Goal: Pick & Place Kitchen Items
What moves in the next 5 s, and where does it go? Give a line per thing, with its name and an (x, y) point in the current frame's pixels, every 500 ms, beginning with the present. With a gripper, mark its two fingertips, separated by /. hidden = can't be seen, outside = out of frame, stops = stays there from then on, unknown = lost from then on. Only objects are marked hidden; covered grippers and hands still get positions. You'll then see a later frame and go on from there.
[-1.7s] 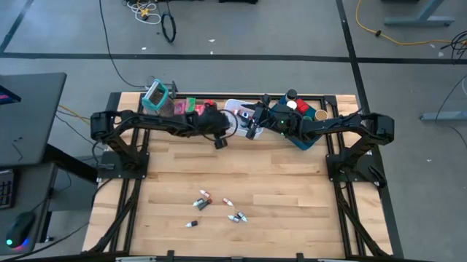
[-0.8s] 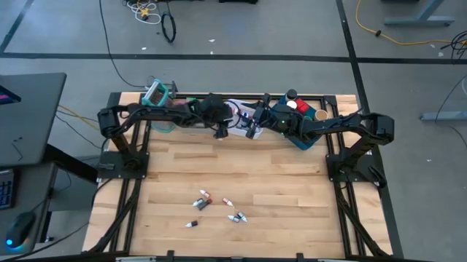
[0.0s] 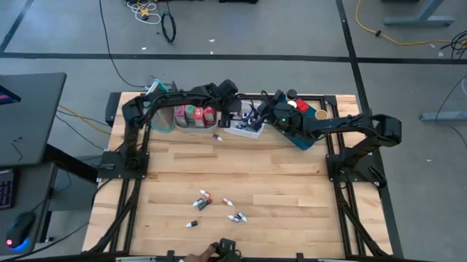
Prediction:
white plastic basket: (244, 119) (243, 121) (240, 126) (238, 132) stops
robot's left gripper: (235, 108)/(234, 116) (233, 118)/(231, 125) (234, 133)/(231, 141) (235, 139)/(231, 147) (228, 127)/(226, 135) (226, 129)/(225, 137) (224, 132)/(224, 139) (226, 130)/(226, 132) (228, 126)/(228, 127) (229, 125)/(228, 133) (231, 129)/(229, 136)
robot's right gripper: (249, 104)/(256, 97) (253, 110)/(259, 102) (254, 112)/(260, 105) (253, 115)/(258, 107) stops

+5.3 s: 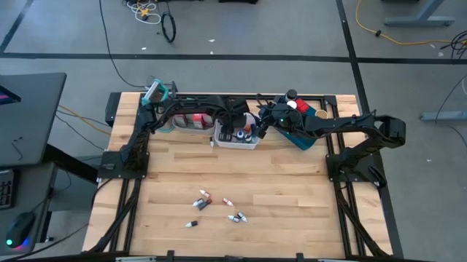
robot's left gripper: (231, 124)/(230, 130) (235, 122)/(233, 131) (234, 120)/(232, 130) (230, 122)/(229, 126) (228, 118)/(227, 121) (228, 124)/(227, 128) (228, 120)/(226, 128) (227, 124)/(227, 126) (227, 125)/(227, 126) (220, 115)/(220, 116) (217, 109)/(216, 111)

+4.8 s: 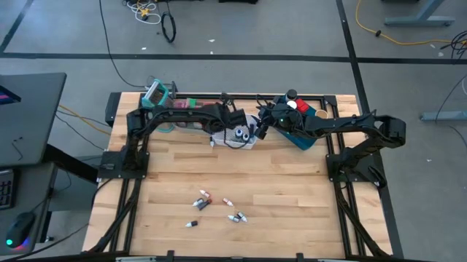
robot's left gripper: (218, 107)/(217, 109) (216, 116)/(214, 117) (215, 112)/(214, 113) (221, 105)/(219, 106) (223, 104)/(221, 105) (226, 102)/(225, 103) (225, 107)/(224, 108) (226, 109)/(224, 110) (229, 106)/(226, 107) (228, 103)/(226, 104) (235, 98)/(233, 99)
robot's right gripper: (251, 116)/(256, 108) (251, 116)/(256, 108) (251, 116)/(256, 108) (250, 116)/(255, 108) (246, 109)/(248, 107) (237, 114)/(237, 114) (237, 118)/(237, 118) (237, 121)/(237, 121) (235, 117)/(235, 117) (234, 118)/(237, 111) (235, 117)/(237, 108)

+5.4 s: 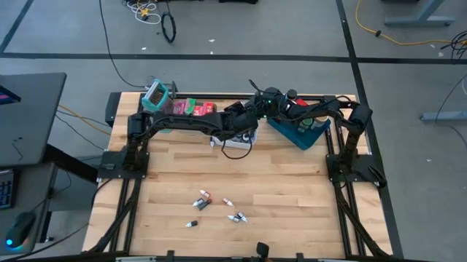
red bottle with white cap: hidden hidden (242, 111) (240, 113) (237, 116) (234, 119) (234, 118) (229, 118) (224, 119) (226, 121) (227, 122)
robot's left gripper: (239, 102)/(236, 103) (240, 101)/(236, 103) (227, 103)/(228, 109) (229, 104)/(230, 111) (232, 111)/(232, 117) (233, 112)/(233, 118) (234, 115)/(234, 117) (229, 112)/(230, 113) (221, 110)/(222, 111) (226, 110)/(227, 112) (225, 110)/(228, 114)
robot's right gripper: (236, 115)/(238, 110) (237, 116)/(238, 111) (237, 116)/(238, 112) (233, 121)/(233, 116) (228, 126)/(228, 121) (226, 129)/(225, 123) (226, 130)/(225, 124) (230, 120)/(231, 111) stops

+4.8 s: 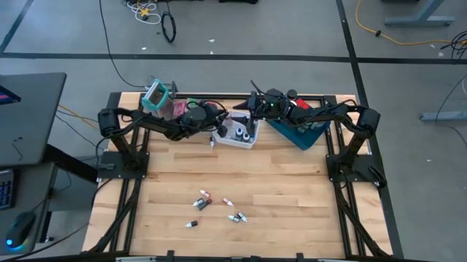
robot's left gripper: (226, 111)/(228, 113) (224, 109)/(228, 114) (216, 104)/(220, 110) (203, 111)/(206, 117) (203, 110)/(206, 117) (203, 109)/(206, 117) (203, 109)/(206, 117) (203, 109)/(206, 117) (205, 113)/(208, 120) (205, 114)/(208, 121) (203, 118)/(206, 125)
robot's right gripper: (231, 118)/(233, 108) (231, 119)/(233, 109) (232, 120)/(233, 110) (231, 120)/(233, 110) (227, 148)/(226, 137) (231, 172)/(228, 160) (231, 166)/(231, 154) (227, 185)/(225, 173) (222, 208)/(219, 197) (226, 205)/(224, 194) (230, 198)/(228, 192)

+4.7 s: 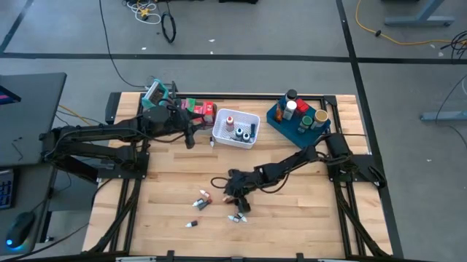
robot's left gripper: (205, 115)/(207, 123) (203, 119)/(205, 126) (203, 122)/(205, 129) (203, 122)/(205, 129) (204, 121)/(206, 128) (207, 147)/(206, 153) (208, 147)/(210, 153) (208, 145)/(211, 149) (208, 141)/(213, 147) (207, 138)/(214, 144) (207, 137)/(214, 143)
robot's right gripper: (229, 202)/(227, 192) (230, 197)/(229, 193) (243, 148)/(244, 144) (251, 123)/(252, 119) (248, 122)/(251, 113) stops

